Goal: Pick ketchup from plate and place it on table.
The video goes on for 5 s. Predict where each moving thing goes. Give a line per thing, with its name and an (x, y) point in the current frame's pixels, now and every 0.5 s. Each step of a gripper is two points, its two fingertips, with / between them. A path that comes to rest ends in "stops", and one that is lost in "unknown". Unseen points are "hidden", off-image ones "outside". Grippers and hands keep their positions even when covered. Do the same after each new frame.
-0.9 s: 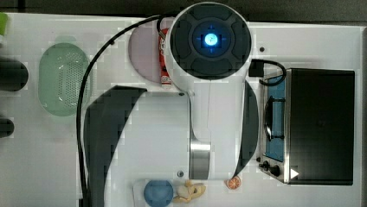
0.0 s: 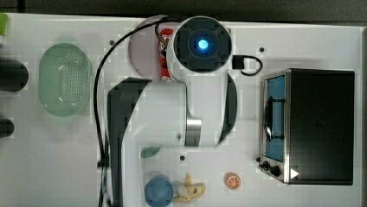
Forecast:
red ketchup bottle: (167, 52) (167, 52) (167, 52) hidden hidden (168, 51) hidden (179, 55) (189, 73) hidden hidden
gripper: (200, 85)/(175, 62) (191, 71)/(167, 58) (189, 66)/(165, 59) (186, 63)/(163, 60) (183, 56)/(159, 53) (180, 56)/(164, 54) (183, 58)/(166, 56) (194, 61)/(173, 58) (206, 73)/(183, 69) (203, 123)/(185, 118) (205, 122)/(185, 116)

